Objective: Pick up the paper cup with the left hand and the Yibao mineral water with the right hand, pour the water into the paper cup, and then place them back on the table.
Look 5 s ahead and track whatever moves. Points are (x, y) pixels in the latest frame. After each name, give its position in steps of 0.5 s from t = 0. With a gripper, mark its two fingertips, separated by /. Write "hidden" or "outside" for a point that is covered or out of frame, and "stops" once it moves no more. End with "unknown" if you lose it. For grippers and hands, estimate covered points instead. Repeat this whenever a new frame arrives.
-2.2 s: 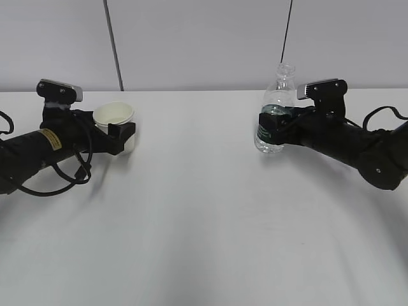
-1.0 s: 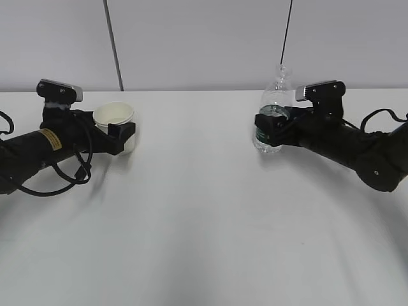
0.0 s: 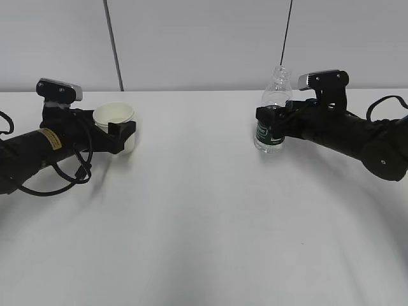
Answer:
robot's left gripper: (108, 118)/(131, 125) (108, 117)/(131, 124) (107, 109)/(131, 116) (104, 99)/(128, 107) (96, 84)/(122, 92) (83, 77)/(110, 85) (50, 65)/(81, 70) outside/(35, 89) outside/(6, 148) outside/(1, 172) outside
robot's right gripper: (262, 113)/(287, 108) (263, 103)/(288, 98) (264, 95)/(289, 89) (266, 82)/(292, 76) (274, 63)/(303, 57) (295, 46)/(326, 40) (327, 28)/(363, 23) (383, 49)/outside outside outside outside

